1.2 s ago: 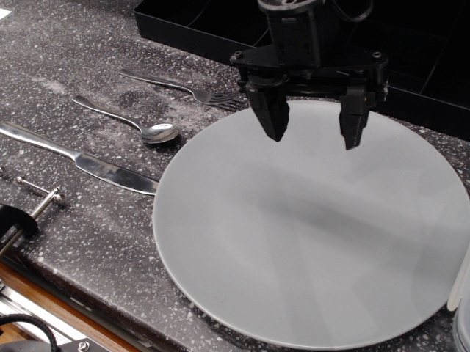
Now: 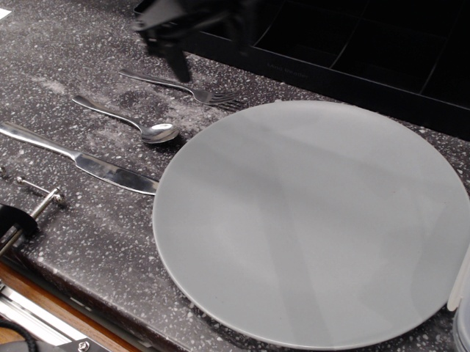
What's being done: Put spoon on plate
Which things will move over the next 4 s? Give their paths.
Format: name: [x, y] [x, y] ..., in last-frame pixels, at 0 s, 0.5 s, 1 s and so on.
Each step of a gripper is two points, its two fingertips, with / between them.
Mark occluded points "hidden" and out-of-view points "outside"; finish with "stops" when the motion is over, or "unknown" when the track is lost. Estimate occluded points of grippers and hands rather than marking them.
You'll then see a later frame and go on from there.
metal spoon: [136, 123] [136, 123] [136, 123] [136, 123] [135, 124] [136, 126] [165, 133] [221, 138] [248, 179]
black robot gripper: [186, 81]/[244, 53] [152, 93]/[201, 66] [118, 105]/[160, 80] [104, 123]/[145, 99] [104, 132]/[135, 114] [109, 125]/[120, 119] [140, 124]/[149, 119] [190, 121]/[199, 115] [235, 159]/[246, 154]

